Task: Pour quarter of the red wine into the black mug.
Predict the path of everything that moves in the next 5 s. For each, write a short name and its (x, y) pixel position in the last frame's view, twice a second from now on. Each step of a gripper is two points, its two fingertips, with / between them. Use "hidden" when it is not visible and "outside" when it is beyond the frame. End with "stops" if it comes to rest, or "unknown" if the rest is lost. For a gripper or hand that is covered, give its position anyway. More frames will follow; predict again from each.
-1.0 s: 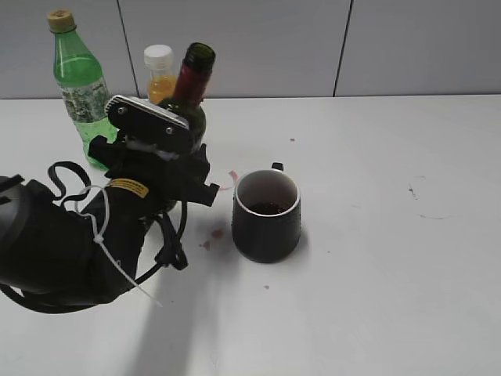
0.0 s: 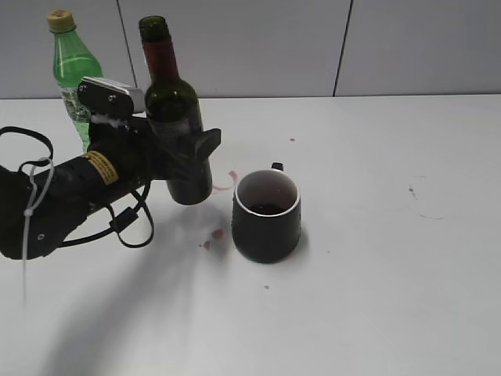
dark green wine bottle: (175, 121) (194, 96) (214, 101) (220, 114) (221, 120) stops
robot's left gripper: (182, 119)/(213, 132) (205, 89)/(231, 108) (226, 95)/(249, 115) (226, 107)/(249, 125) (231, 117)/(254, 134) (223, 71)/(252, 93) outside outside outside outside outside

